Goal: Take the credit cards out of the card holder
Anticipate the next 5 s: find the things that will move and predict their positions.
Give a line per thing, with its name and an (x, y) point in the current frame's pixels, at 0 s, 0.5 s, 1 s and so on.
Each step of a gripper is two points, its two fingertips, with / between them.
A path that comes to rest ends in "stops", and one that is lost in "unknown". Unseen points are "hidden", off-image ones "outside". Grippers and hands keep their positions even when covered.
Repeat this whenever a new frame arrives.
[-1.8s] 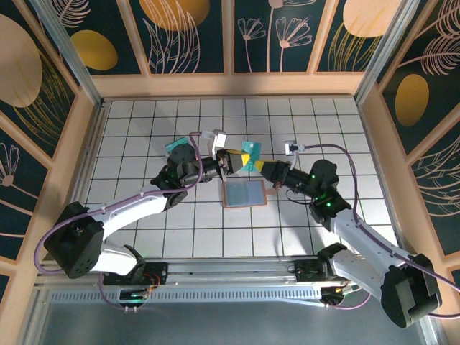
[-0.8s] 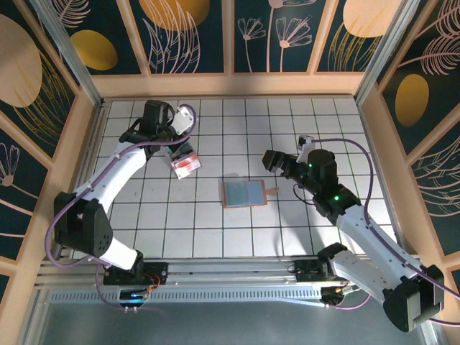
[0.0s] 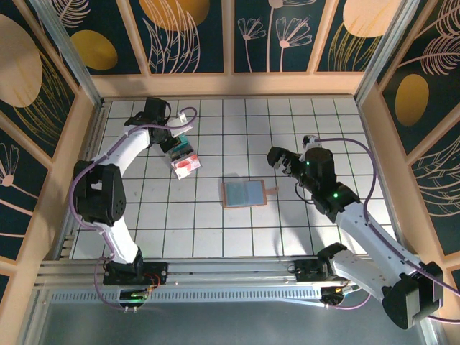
clear card stand with cards: (183, 157) (182, 156) (182, 155) (191, 156) stops
teal credit card: (178, 142) (178, 142) (179, 143) (188, 143) stops
robot's left gripper: (176, 138)/(176, 138) (176, 142)/(176, 142) (179, 143)/(179, 143) (190, 145)/(190, 145) (187, 136)/(192, 143) (177, 116)/(195, 131) (151, 156)/(177, 153) (145, 157)/(169, 148) (145, 157)/(169, 148) (146, 157)/(169, 147) (150, 151)/(174, 143)
robot's right gripper: (273, 149)/(295, 155) (273, 149)/(295, 155) (272, 149)/(294, 155) (271, 149)/(293, 155) (263, 157)/(286, 161) (256, 171)/(271, 173) (230, 192)/(243, 189) (227, 197)/(241, 193) (229, 198)/(242, 194) (228, 197)/(239, 194) (232, 195)/(238, 194)

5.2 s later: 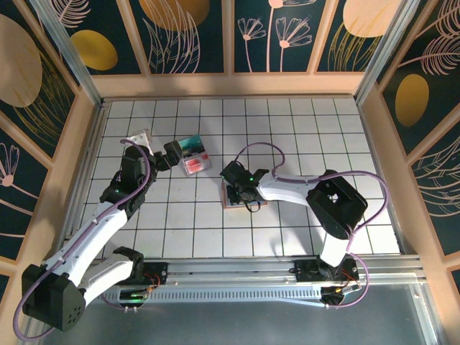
robot's left gripper: (150, 150)/(173, 142) (151, 148)/(175, 141) (153, 149)/(177, 142) (154, 149)/(178, 142) (162, 150)/(186, 146) (171, 152)/(196, 149) (169, 151)/(194, 148) (193, 164)/(219, 166) (205, 179)/(230, 184) (208, 182)/(233, 187) (207, 186)/(231, 190)
robot's right gripper: (235, 195)/(239, 194) (233, 194)/(241, 193) (230, 197)/(240, 194) (230, 197)/(238, 195) (234, 194)/(239, 193) (240, 191)/(247, 190) (254, 186)/(261, 185) (269, 186)/(275, 186) (271, 190)/(276, 190) (266, 184)/(270, 185) (250, 183)/(254, 184)

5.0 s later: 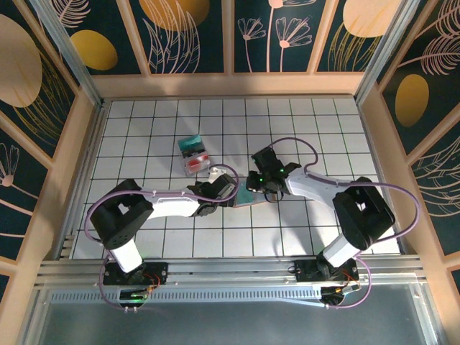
robot's right gripper: (250, 183)/(254, 184) (245, 185)/(251, 186) (245, 190)/(250, 190) (242, 194)/(246, 194) (243, 193)/(245, 194) (244, 192)/(246, 193) (247, 192)/(248, 193) (249, 191)/(250, 192) (250, 191)/(251, 192) (250, 191)/(252, 192) (251, 194)/(254, 195)

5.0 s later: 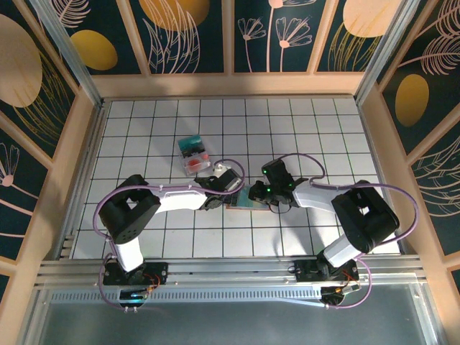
teal credit card: (244, 196) (243, 196) (243, 196) (244, 196) (244, 196) (244, 196) (246, 195) (247, 195) (249, 194) (250, 193) (255, 190)
robot's right gripper: (251, 194)/(254, 195) (250, 194)/(254, 196) (249, 193)/(250, 194) (254, 192)/(255, 192) (253, 190)/(255, 191) (250, 194)/(252, 196) (250, 195)/(251, 196) (254, 193)/(255, 193) (257, 192)/(258, 193) (259, 192)/(259, 192) (263, 187)/(263, 187)

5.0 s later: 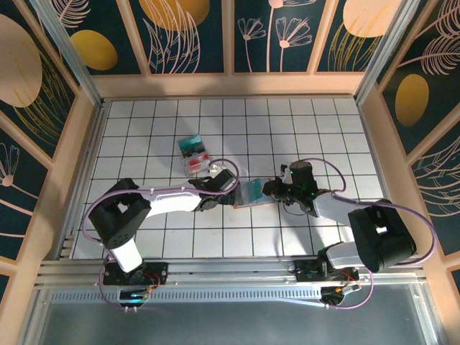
teal credit card: (255, 190) (257, 188) (257, 189) (260, 188) (263, 181) (257, 171) (250, 163) (242, 161) (234, 157) (215, 145) hidden
robot's left gripper: (206, 187)/(231, 190) (220, 175)/(245, 178) (223, 182)/(246, 188) (224, 181)/(248, 187) (218, 180)/(242, 184) (216, 165)/(237, 163) (236, 157)/(249, 157) (242, 154)/(242, 154) (234, 151)/(234, 151) (212, 141)/(212, 141) (201, 134)/(201, 134)
robot's right gripper: (263, 187)/(263, 187) (266, 185)/(266, 185) (265, 186)/(266, 186) (261, 190)/(261, 190) (269, 182)/(269, 182) (267, 168)/(267, 168) (253, 168)/(253, 168) (247, 163)/(247, 163) (245, 160)/(252, 157) (253, 157)/(265, 156) (261, 157)/(278, 160)

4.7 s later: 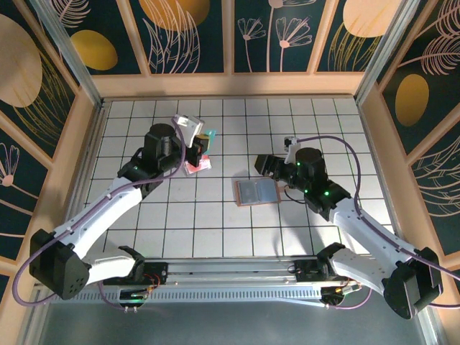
teal credit card: (208, 141) hidden hidden hidden (190, 141) stops
robot's left gripper: (207, 136)/(207, 136) (197, 136)/(197, 136) (190, 135)/(190, 135) (193, 138)/(193, 138) (194, 139)/(194, 139) (193, 137)/(195, 141) (191, 122)/(197, 130) (167, 119)/(192, 126) (162, 137)/(185, 133) (161, 136)/(184, 132) (169, 145)/(192, 143)
robot's right gripper: (258, 157)/(271, 158) (262, 159)/(279, 163) (265, 159)/(283, 164) (266, 159)/(284, 165) (266, 159)/(284, 166) (266, 159)/(284, 166) (252, 173)/(265, 174) (245, 191)/(259, 188) (241, 194)/(257, 191) (239, 195)/(249, 193) (245, 195)/(256, 193)

